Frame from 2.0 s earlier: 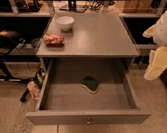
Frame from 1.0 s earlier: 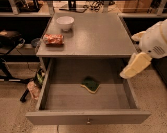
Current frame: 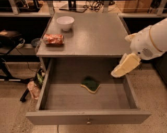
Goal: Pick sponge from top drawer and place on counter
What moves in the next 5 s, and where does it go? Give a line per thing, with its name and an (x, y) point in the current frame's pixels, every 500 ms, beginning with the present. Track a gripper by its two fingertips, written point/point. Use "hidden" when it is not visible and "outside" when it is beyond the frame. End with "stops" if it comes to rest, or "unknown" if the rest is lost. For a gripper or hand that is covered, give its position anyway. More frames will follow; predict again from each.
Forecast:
robot gripper with yellow fingers: (113, 75)/(126, 39) (105, 79)/(117, 45) (97, 84)/(109, 51) (89, 87)/(101, 56) (87, 89)/(99, 58) (88, 89)/(100, 60) (89, 89)/(102, 62) (88, 89)/(100, 63) (88, 90)/(99, 64) (86, 92)/(97, 67) (85, 93)/(97, 70)

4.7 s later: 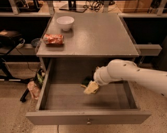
green and yellow sponge: (91, 86) (91, 86) (91, 86) (91, 86) (91, 86) (90, 86) (90, 85) (90, 83) (89, 78) (93, 76) (98, 74)
robot gripper with yellow fingers: (85, 93)/(97, 69) (85, 93)/(96, 71) (85, 95)/(96, 72) (86, 95)/(95, 74) (86, 94)/(94, 75) (87, 90)/(92, 79) (88, 89)/(92, 79) (88, 87)/(91, 77) (88, 82)/(90, 72) (92, 80)/(94, 70) (97, 80)/(100, 68)

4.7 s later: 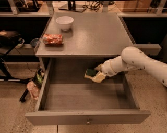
green and yellow sponge: (94, 75) (101, 74) (103, 72) (102, 69) (102, 63) (100, 59) (97, 50) (94, 43) (92, 40) stops
robot gripper with yellow fingers: (93, 80)/(95, 69) (99, 80)/(102, 68) (101, 79)/(104, 67) (101, 76)/(104, 63) (101, 70)/(104, 56) (100, 67)/(102, 53) (96, 57)/(98, 44) (93, 49)/(95, 37) (90, 46)/(92, 34) stops

